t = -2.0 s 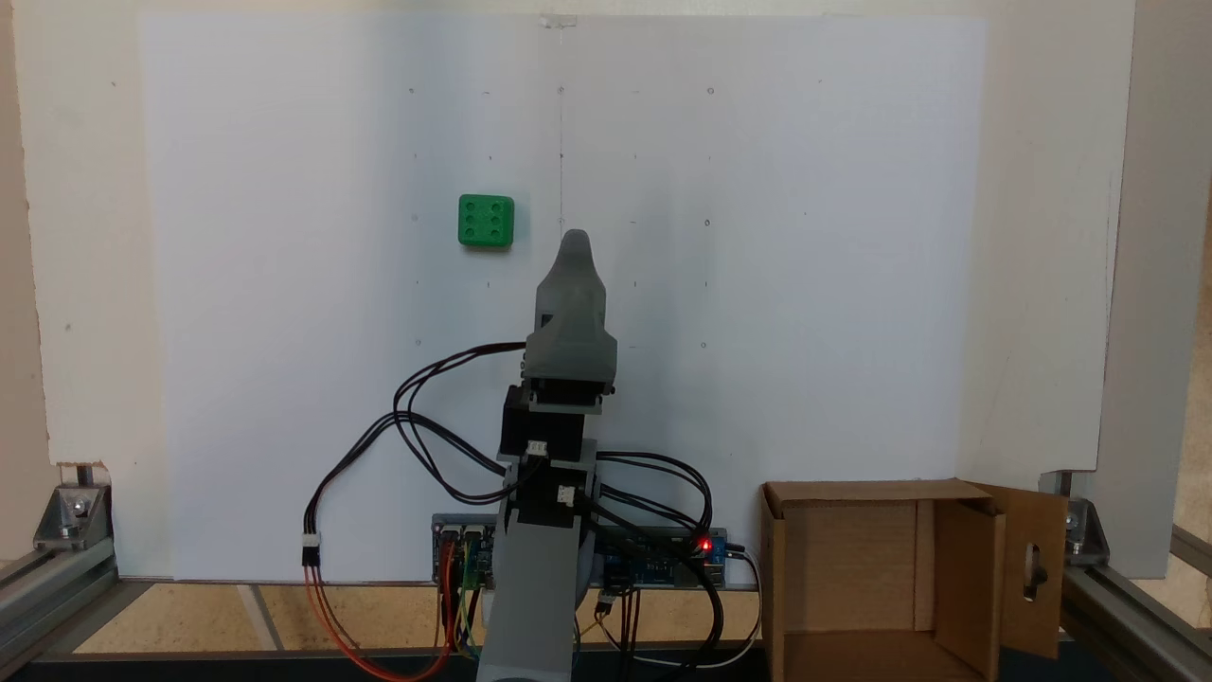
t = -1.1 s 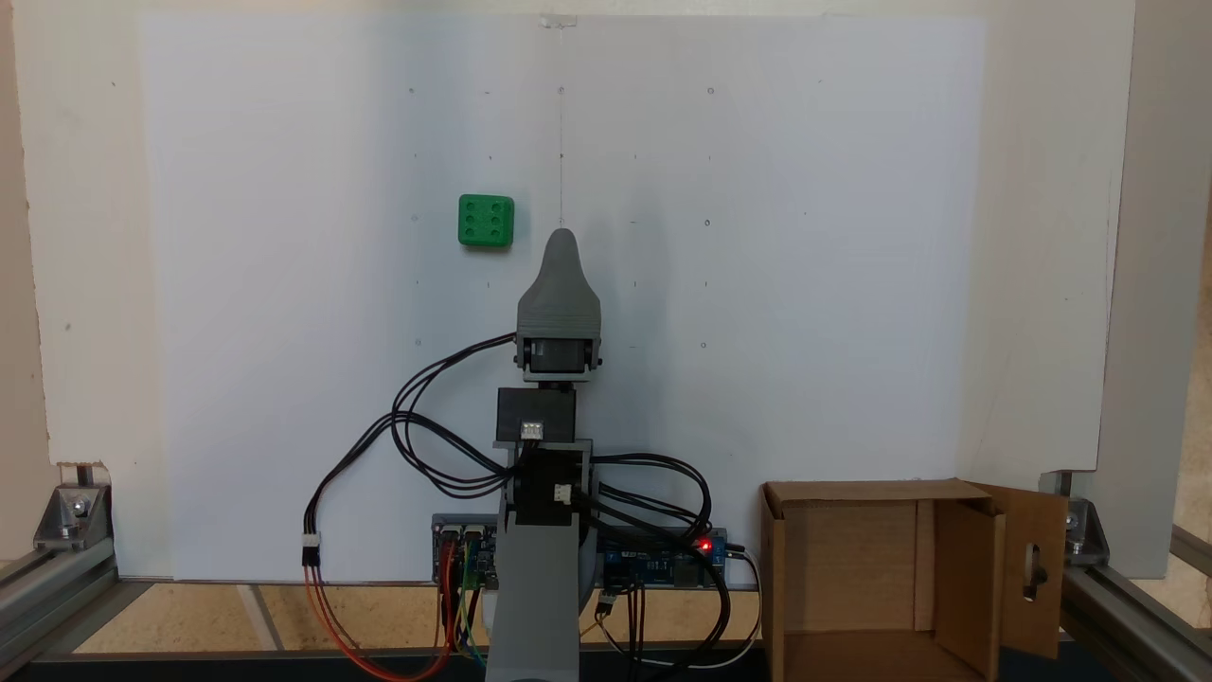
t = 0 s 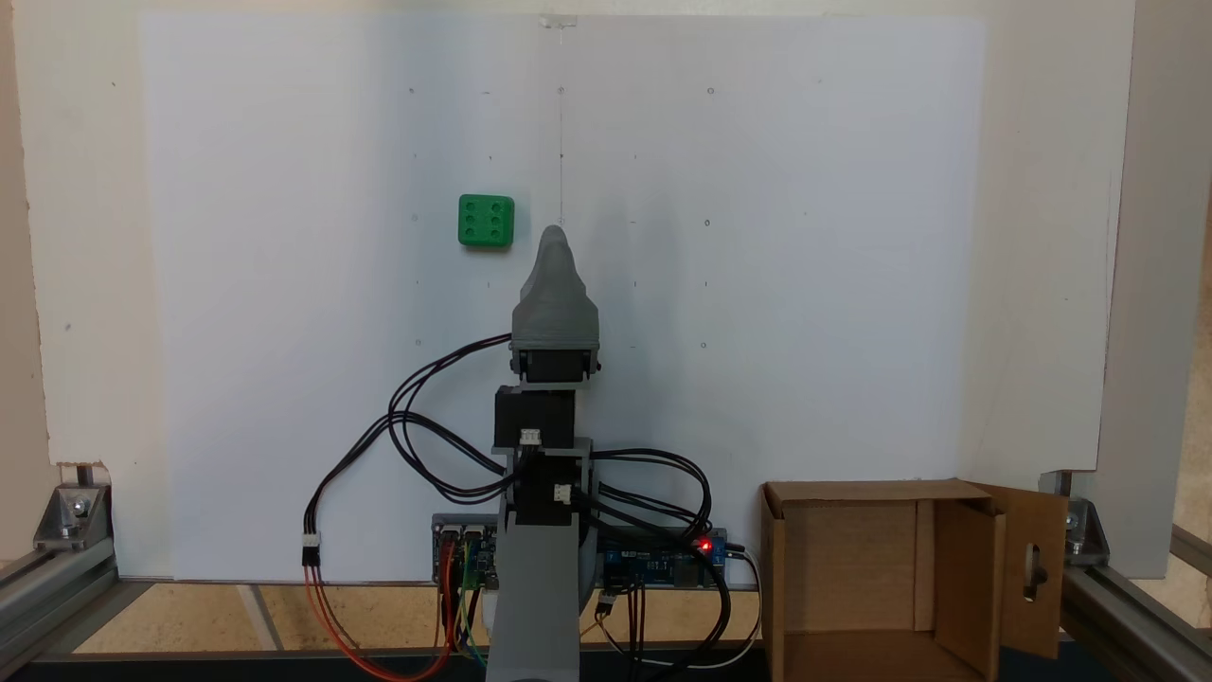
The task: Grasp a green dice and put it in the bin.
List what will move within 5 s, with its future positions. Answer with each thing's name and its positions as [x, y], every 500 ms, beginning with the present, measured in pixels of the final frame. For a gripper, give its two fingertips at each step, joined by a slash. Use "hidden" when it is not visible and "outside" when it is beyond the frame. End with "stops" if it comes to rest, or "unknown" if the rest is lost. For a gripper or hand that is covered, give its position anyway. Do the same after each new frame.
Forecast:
gripper: [555, 259]/[552, 247] [549, 167]/[546, 182] [506, 176]/[504, 234] [520, 205]/[507, 291] [504, 184]/[494, 269] [495, 153]/[486, 241] [496, 149]/[481, 232] [481, 157]/[471, 239] [476, 150]/[471, 232] [481, 160]/[476, 240] [488, 166]/[482, 241]

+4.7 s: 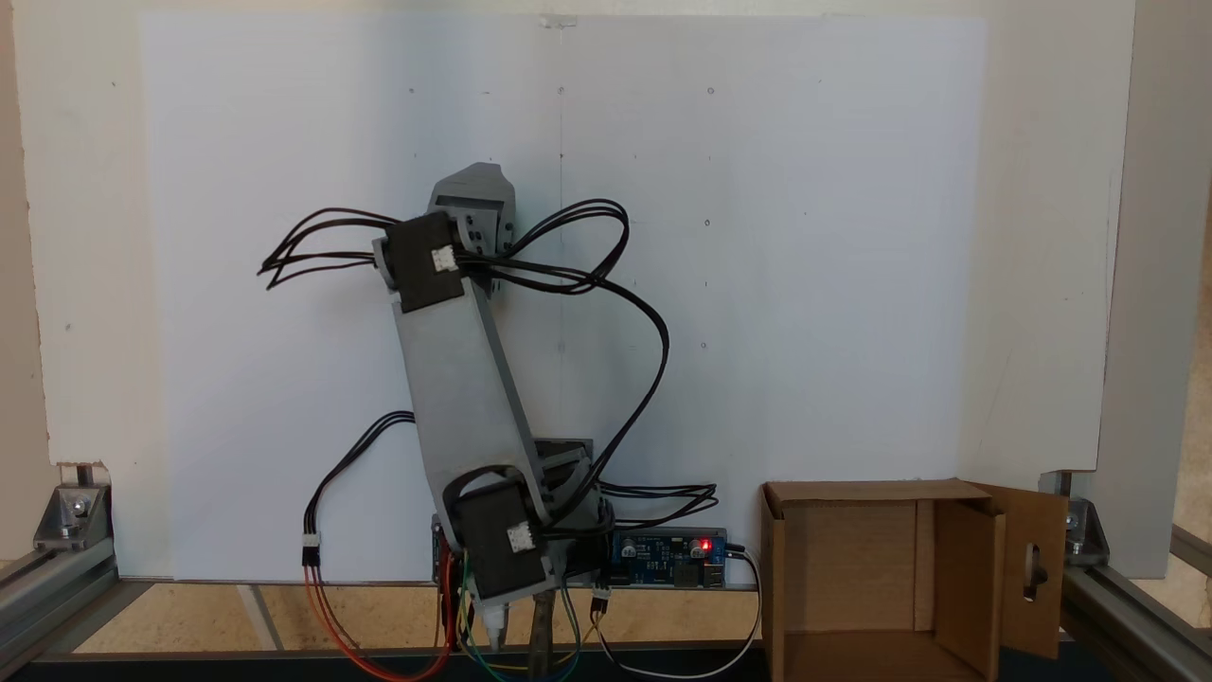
green dice: hidden hidden hidden hidden hidden hidden [778, 445] [904, 618] [924, 604] hidden hidden
gripper: [486, 166]/[480, 243] [487, 165]/[482, 238] [487, 160]/[482, 228] [493, 183]/[489, 230] [489, 198]/[486, 234] [577, 200]/[562, 240] [873, 430]/[831, 448] [971, 651]/[926, 644] [1010, 651]/[920, 639] [1014, 364]/[916, 381] [552, 175]/[550, 233]

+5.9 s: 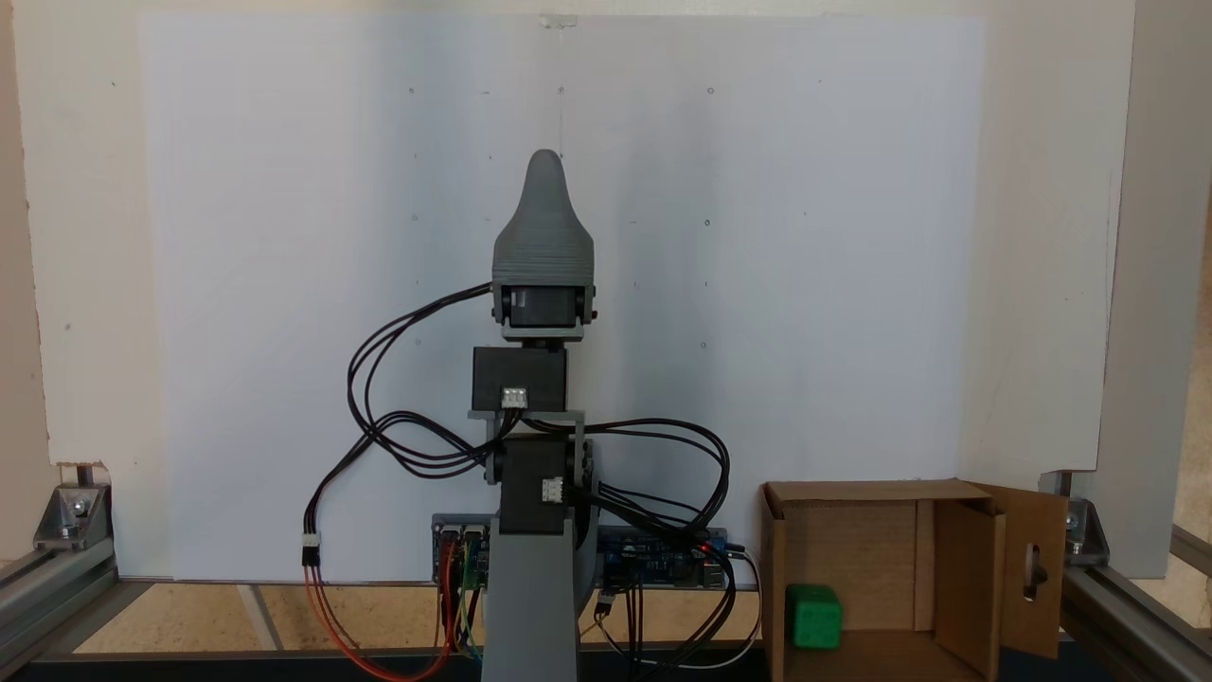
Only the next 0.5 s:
gripper: [539, 160]/[539, 169] [551, 220]/[550, 221]

